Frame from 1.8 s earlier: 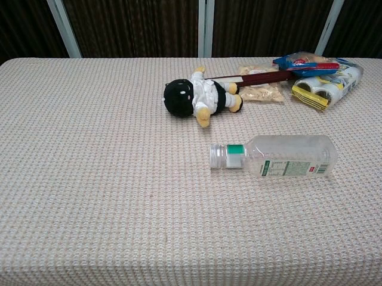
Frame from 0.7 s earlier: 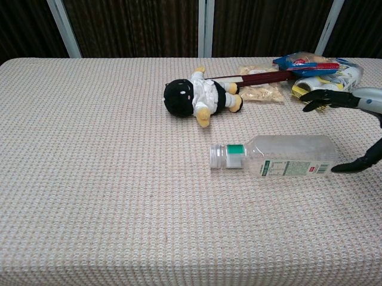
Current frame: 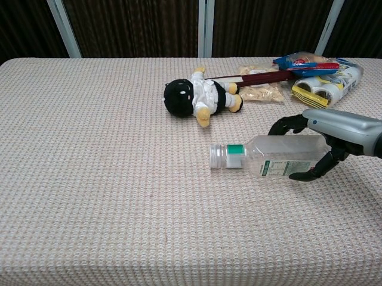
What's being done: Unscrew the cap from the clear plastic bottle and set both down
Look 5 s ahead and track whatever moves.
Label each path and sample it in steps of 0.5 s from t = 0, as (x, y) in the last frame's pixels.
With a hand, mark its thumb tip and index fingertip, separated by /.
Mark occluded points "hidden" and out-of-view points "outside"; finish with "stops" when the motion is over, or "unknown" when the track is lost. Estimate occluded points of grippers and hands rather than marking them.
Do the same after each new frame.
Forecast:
clear plastic bottle: (276, 156) (260, 126) (228, 102) (197, 91) (185, 90) (181, 91) (179, 95) (181, 95) (179, 98) (178, 97) (175, 102)
white bottle cap: (214, 156) (195, 114) (157, 75) (124, 55) (111, 53) (105, 54) (104, 58) (107, 58) (105, 58) (104, 54) (100, 63)
left robot hand: outside outside (30, 85)/(39, 0) (64, 81)/(71, 0) (95, 79)/(99, 0) (106, 78)/(107, 0) (108, 72)/(108, 0) (103, 73)/(107, 0) (103, 68)/(107, 0) (100, 72)/(106, 0) (101, 67)/(106, 0)
right robot hand: (289, 176)/(268, 135) (273, 148)/(259, 106) (243, 126)/(233, 79) (216, 115)/(205, 67) (206, 116)/(195, 66) (203, 118)/(193, 68) (201, 121)/(191, 72) (204, 121)/(194, 72) (201, 124)/(191, 74) (200, 123)/(190, 73) (198, 129)/(187, 79)

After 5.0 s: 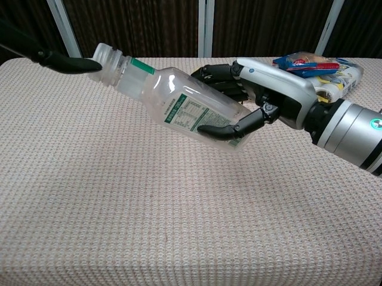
clear plastic bottle: (175, 102) (178, 97) (180, 98) (181, 99) (181, 99) (181, 92) (181, 93) (181, 92) (203, 96) (235, 101) (253, 115)
white bottle cap: (100, 63) (101, 54) (103, 56) (104, 57) (101, 52) (101, 44) (102, 45) (101, 40) (72, 38) (67, 89) (74, 139)
left robot hand: (101, 67)/(106, 0) (95, 75)/(104, 0) (91, 76)/(104, 0) (88, 76)/(105, 1) (88, 70)/(108, 8) (90, 64)/(112, 19) (93, 64)/(114, 27) (94, 59)/(113, 23) (66, 55)/(83, 21) (59, 101)/(77, 71) (50, 135)/(70, 100)
right robot hand: (198, 129)/(187, 79) (199, 124)/(190, 74) (201, 124)/(191, 75) (202, 125)/(192, 76) (203, 127)/(192, 76) (203, 121)/(192, 69) (203, 121)/(192, 70) (203, 120)/(193, 69) (225, 121)/(212, 71) (253, 123)/(239, 75) (270, 133)/(251, 90)

